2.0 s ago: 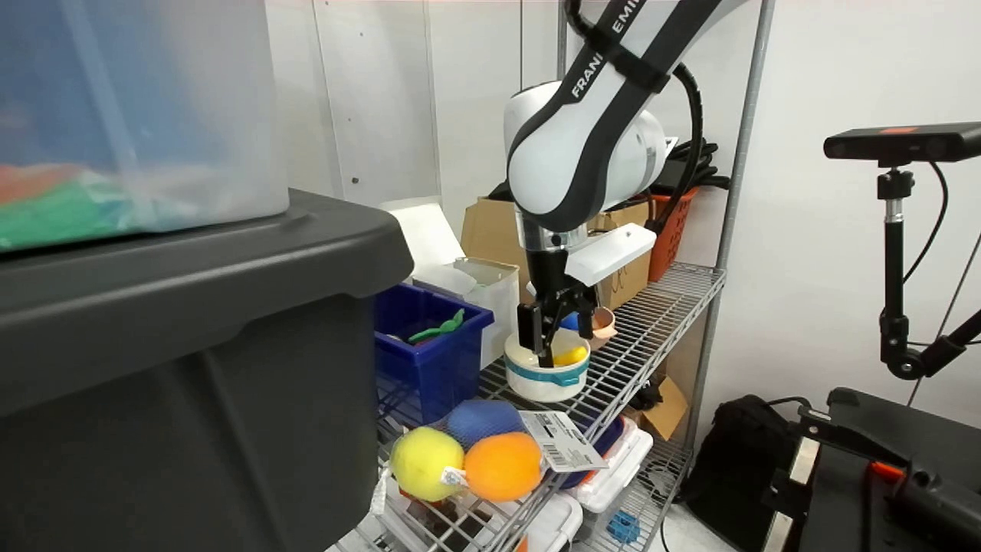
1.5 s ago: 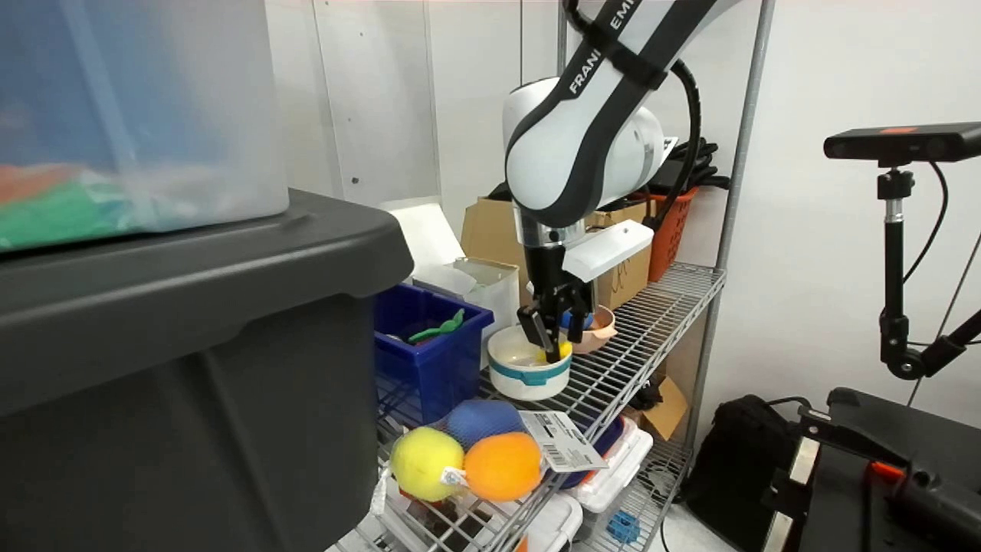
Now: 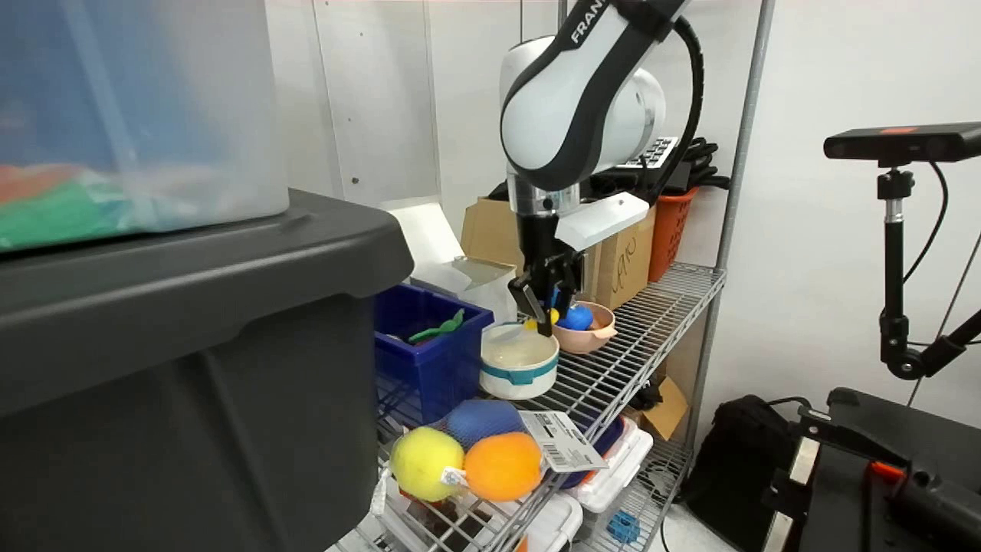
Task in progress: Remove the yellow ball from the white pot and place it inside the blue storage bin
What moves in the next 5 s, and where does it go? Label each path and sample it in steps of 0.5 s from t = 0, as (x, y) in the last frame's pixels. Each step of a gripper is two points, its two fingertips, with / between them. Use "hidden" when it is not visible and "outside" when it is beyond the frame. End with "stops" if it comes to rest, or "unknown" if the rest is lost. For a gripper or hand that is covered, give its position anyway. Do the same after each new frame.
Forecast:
yellow-handled toy utensil: (526, 325) (521, 295) (509, 278) (496, 262) (488, 267) (478, 290) (468, 313) hidden hidden hidden hidden
gripper: (560, 324)/(546, 333) (558, 291)/(544, 300) (553, 278)/(539, 287) (532, 259)/(516, 266) (520, 269)/(505, 278) (519, 277)/(503, 286) (529, 268)/(491, 289) (531, 263)/(488, 287) (557, 260)/(517, 283) (609, 258)/(576, 283) (634, 249)/(604, 277)

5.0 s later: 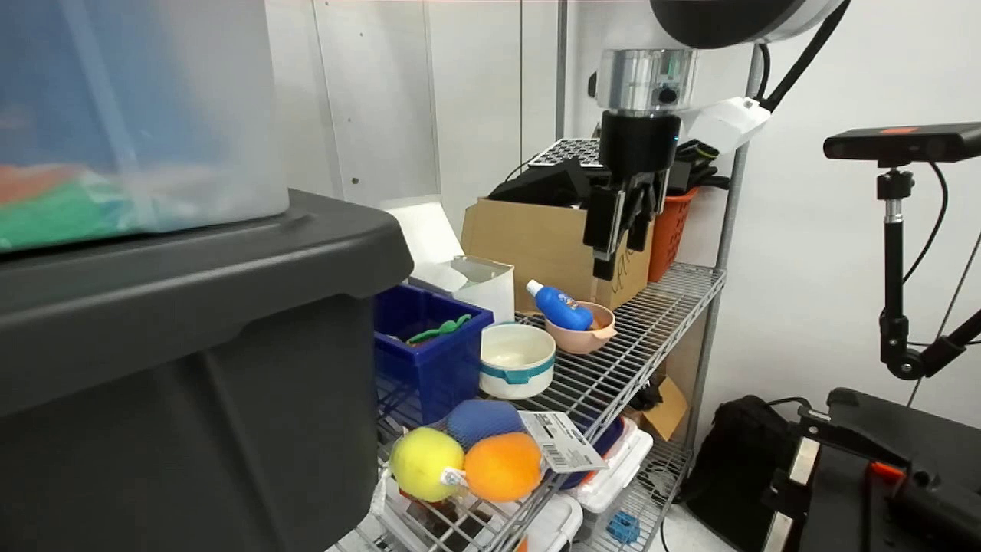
gripper: (634, 249)/(604, 277) (656, 252)/(633, 287) (685, 243)/(663, 283) (713, 236)/(693, 278) (745, 256)/(731, 299) (762, 278)/(760, 324) (778, 290)/(788, 344) stops

